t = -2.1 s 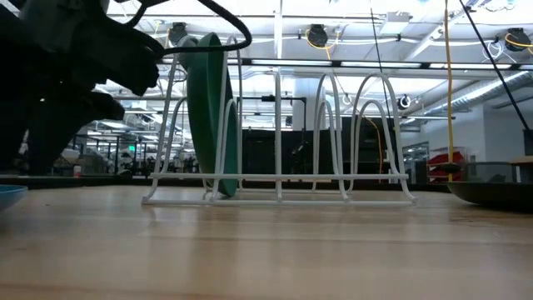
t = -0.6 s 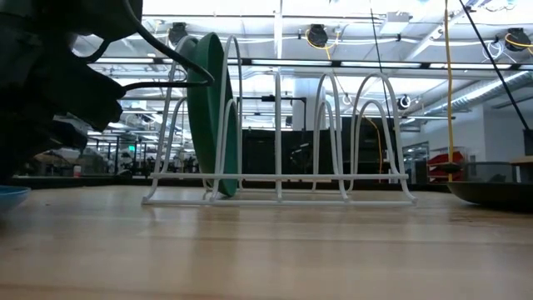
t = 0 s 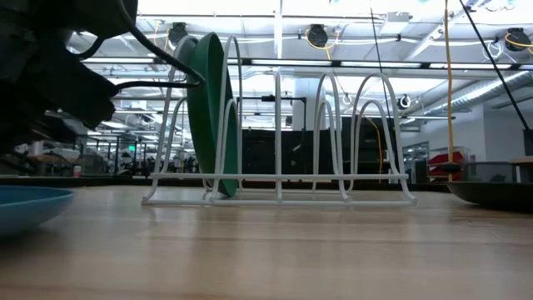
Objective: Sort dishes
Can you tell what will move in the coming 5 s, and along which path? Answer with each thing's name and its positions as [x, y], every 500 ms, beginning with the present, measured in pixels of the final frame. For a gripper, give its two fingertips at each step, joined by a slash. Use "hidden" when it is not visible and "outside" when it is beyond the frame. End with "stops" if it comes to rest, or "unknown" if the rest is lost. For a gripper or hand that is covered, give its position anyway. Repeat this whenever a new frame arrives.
blue plate: [17, 209] [37, 172] [68, 34] hidden [211, 2] [219, 4] [224, 4] [229, 5] [251, 8] [276, 8] [309, 8]
robot's left gripper: outside outside [43, 38]/[43, 38] outside outside outside outside outside outside outside outside

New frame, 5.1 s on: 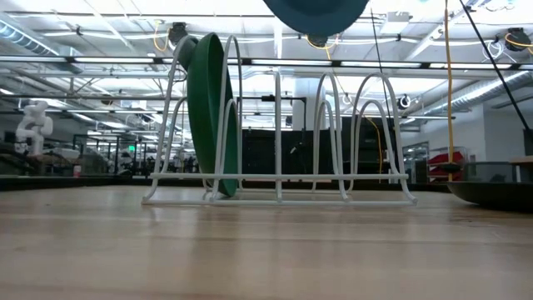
blue plate: [316, 8] [287, 19] [261, 41] [248, 72] [244, 96] [252, 112] stops
white wire dish rack: [279, 133] [279, 133] [275, 133] [267, 133] stops
robot's right gripper: outside outside outside [254, 4]/[253, 3] [250, 15]/[243, 10] [260, 7]/outside outside [485, 16]/[471, 28] outside/[528, 129] outside/[531, 164] [531, 203]/[523, 201]

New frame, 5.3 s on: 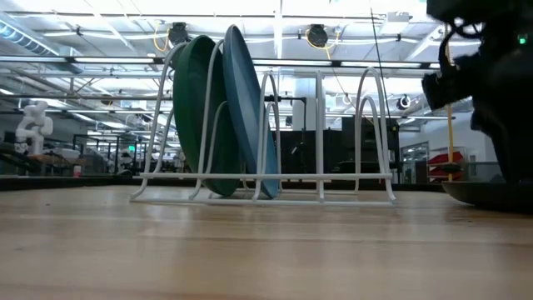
small black plate: [501, 195] [501, 195] [501, 195] [478, 187] [437, 119] [388, 43] [319, 11] [287, 37] [288, 92] [296, 115] [302, 96]
robot's right gripper: [515, 183]/[509, 184] [494, 163]/[493, 170] [519, 209]/[514, 207] [507, 211]/[505, 209] [462, 154]/[462, 154] [386, 4]/[386, 4] outside outside [271, 46]/[271, 47] [270, 57]/[280, 64] [280, 8]/[294, 23]

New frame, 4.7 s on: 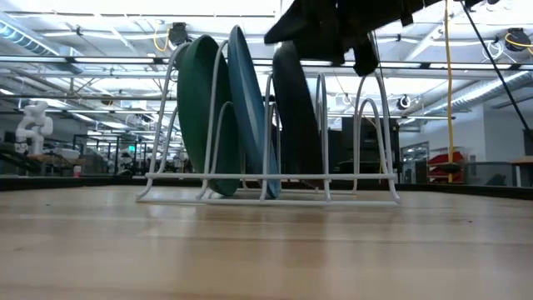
small black plate: [297, 113] [306, 84] [304, 137] stops
small dark green plate: hidden hidden hidden hidden hidden hidden hidden hidden [480, 22] [401, 2] [347, 7]
robot's right gripper: [270, 44]/[283, 54] [287, 9]/[303, 24] [288, 25]/[305, 38] outside outside outside outside outside [475, 4]/[475, 4] outside outside

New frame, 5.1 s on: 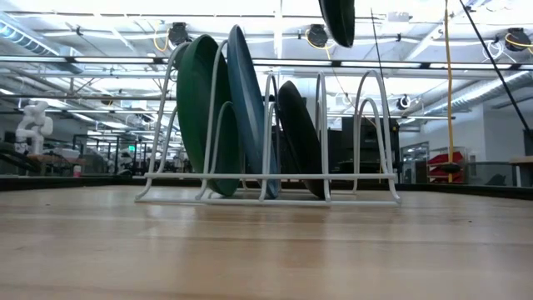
small dark green plate: [336, 8] [328, 32] [338, 70] [345, 105] [351, 138] stops
robot's left gripper: outside outside outside outside outside outside outside outside outside [149, 21]/[149, 21] [147, 64]/[147, 64]
robot's right gripper: outside [334, 26]/[334, 26] [330, 73]/[330, 73] [330, 82]/[327, 83] [333, 71]/[328, 73] [350, 22]/[343, 28] outside outside outside [417, 8]/[417, 8] [422, 30]/[422, 30]

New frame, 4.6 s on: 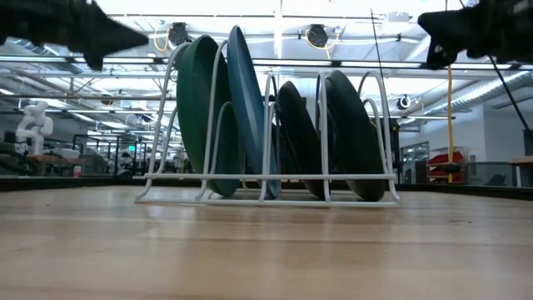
robot's left gripper: [149, 36]/[149, 36] [146, 67]/[146, 67] [143, 81]/[143, 81] [137, 75]/[137, 75] [135, 70]/[135, 70] [131, 68]/[131, 68] [132, 76]/[131, 75] stops
robot's right gripper: [418, 18]/[418, 18] [421, 34]/[421, 34] [414, 53]/[414, 53] [421, 48]/[421, 48] [428, 55]/[428, 55] [432, 60]/[432, 60] [437, 56]/[437, 56] stops

